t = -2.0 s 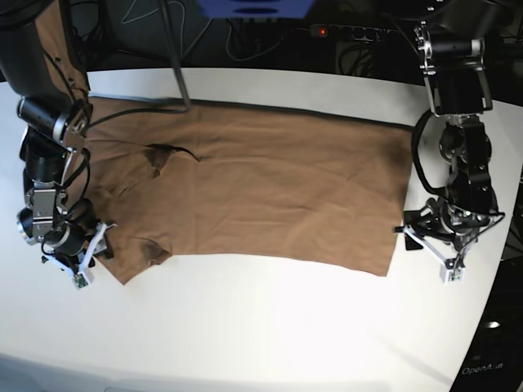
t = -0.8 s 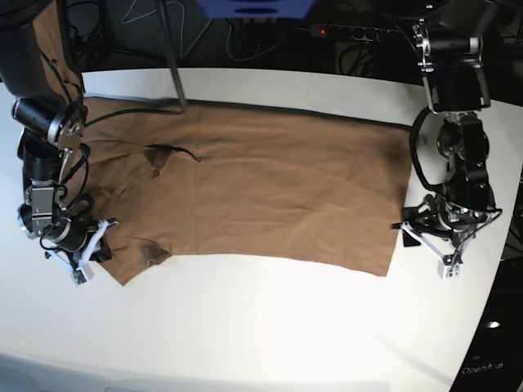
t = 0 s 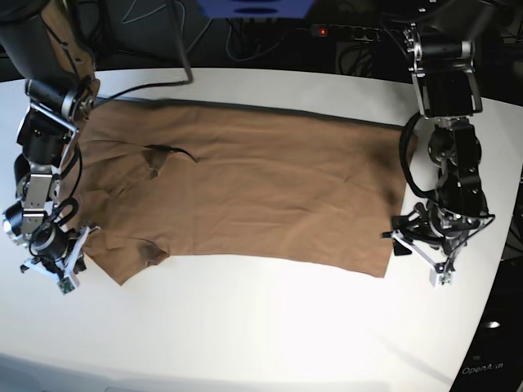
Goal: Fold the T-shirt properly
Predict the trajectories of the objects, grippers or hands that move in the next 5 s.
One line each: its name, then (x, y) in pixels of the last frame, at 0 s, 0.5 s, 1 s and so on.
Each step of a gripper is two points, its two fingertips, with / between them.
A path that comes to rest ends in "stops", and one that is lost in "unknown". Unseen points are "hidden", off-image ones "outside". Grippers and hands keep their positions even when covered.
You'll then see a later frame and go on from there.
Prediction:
robot's left gripper: (431, 244)/(402, 246) (431, 243)/(402, 245) (431, 243)/(402, 245) (431, 243)/(402, 245) (432, 242)/(403, 244) (432, 242)/(403, 244) (417, 263)/(387, 265) (414, 270)/(387, 275) (410, 265)/(385, 271) (406, 266)/(380, 272) (395, 265)/(371, 270)
robot's right gripper: (80, 266)/(76, 268) (82, 286)/(66, 291) (90, 276)/(74, 281) (99, 257)/(83, 262) (106, 255)/(91, 259) (107, 255)/(105, 256) stops

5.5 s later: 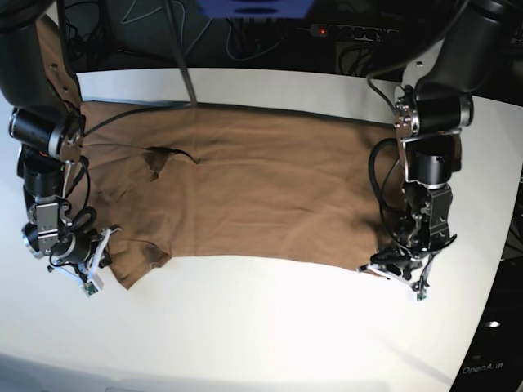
robot's left gripper: (386, 263)/(384, 263) (383, 263)/(381, 263) (379, 269)/(377, 270) (379, 270)/(377, 270) (384, 256)/(382, 257) (386, 230)/(383, 230) (392, 246)/(386, 246) (410, 259)/(377, 265) (404, 263)/(373, 270) (394, 263)/(382, 265) (383, 264)/(372, 267)
robot's right gripper: (108, 257)/(106, 258) (108, 257)/(106, 258) (108, 257)/(107, 258) (104, 253)/(103, 254) (99, 232)/(98, 233) (101, 216)/(99, 217) (105, 216)/(103, 217) (104, 216)/(102, 218) stops

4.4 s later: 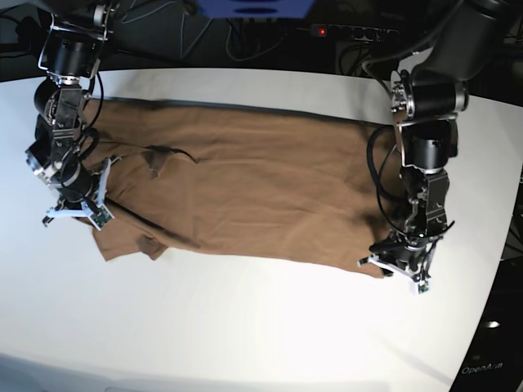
robot's left gripper: (394, 264)/(383, 267) (390, 263)/(379, 266) (378, 263)/(367, 265) (378, 256)/(368, 259) (381, 254)/(367, 259) (379, 255)/(376, 256) (377, 256)/(375, 256) (369, 247)/(367, 248) (369, 244)/(367, 244) (368, 233)/(366, 233) (370, 229)/(367, 229)
robot's right gripper: (100, 216)/(98, 217) (100, 215)/(98, 217) (100, 215)/(98, 217) (101, 216)/(100, 217) (102, 216)/(100, 217) (102, 215)/(100, 216) (106, 212)/(105, 213) (107, 212)/(105, 213) (103, 219)/(102, 220) (93, 238)/(92, 239) (106, 239)/(90, 247)

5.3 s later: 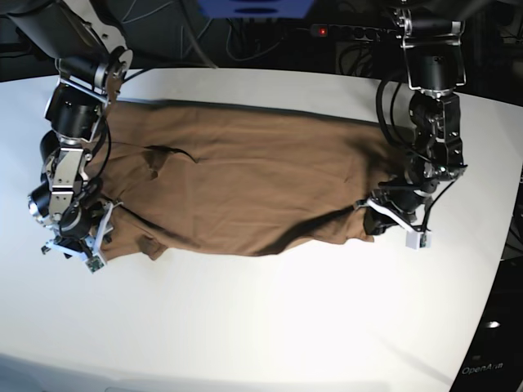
robot's right gripper: (105, 241)/(89, 250) (106, 242)/(91, 249) (107, 240)/(104, 241) (103, 231)/(101, 232) (91, 237)/(89, 239) (84, 240)/(64, 248) (89, 242)/(69, 250) (97, 247)/(77, 253) (111, 246)/(92, 249) (114, 247)/(95, 250) (108, 242)/(100, 242)

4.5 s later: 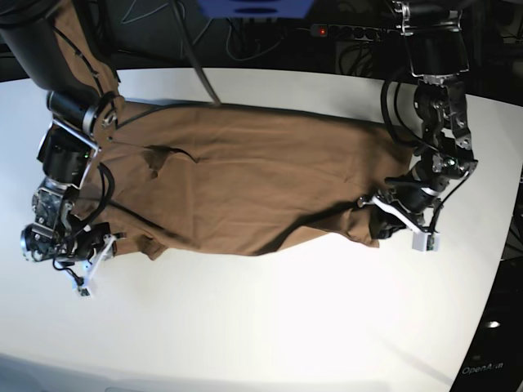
robot's left gripper: (376, 233)/(373, 233) (376, 233)/(373, 233) (372, 232)/(370, 232) (371, 234)/(369, 234) (371, 233)/(368, 233) (371, 233)/(368, 233) (371, 232)/(368, 232) (371, 232)/(369, 232) (367, 239)/(365, 239) (364, 233)/(362, 233) (364, 224)/(362, 224)
robot's right gripper: (114, 249)/(94, 251) (109, 243)/(98, 243) (91, 243)/(88, 243) (89, 243)/(86, 244) (100, 266)/(81, 261) (102, 252)/(86, 243) (107, 243)/(96, 236) (114, 236)/(112, 235) (104, 236)/(102, 235) (97, 215)/(94, 215) (107, 213)/(104, 214)

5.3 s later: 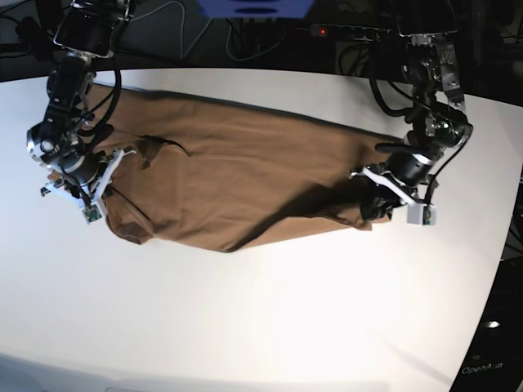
robot's left gripper: (366, 215)/(364, 215) (384, 208)/(382, 208) (383, 207)/(380, 206) (376, 202)/(374, 202) (371, 203)/(369, 203) (362, 203)/(359, 203) (357, 188)/(355, 188) (356, 188)/(354, 188) (358, 182)/(356, 182) stops
robot's right gripper: (108, 195)/(105, 196) (100, 170)/(97, 172) (68, 211)/(65, 212) (76, 206)/(51, 210) (77, 201)/(52, 204) (96, 206)/(71, 210) (72, 223)/(47, 228) (85, 236)/(60, 241) (98, 239)/(73, 243) (101, 236)/(78, 237) (109, 235)/(86, 236)

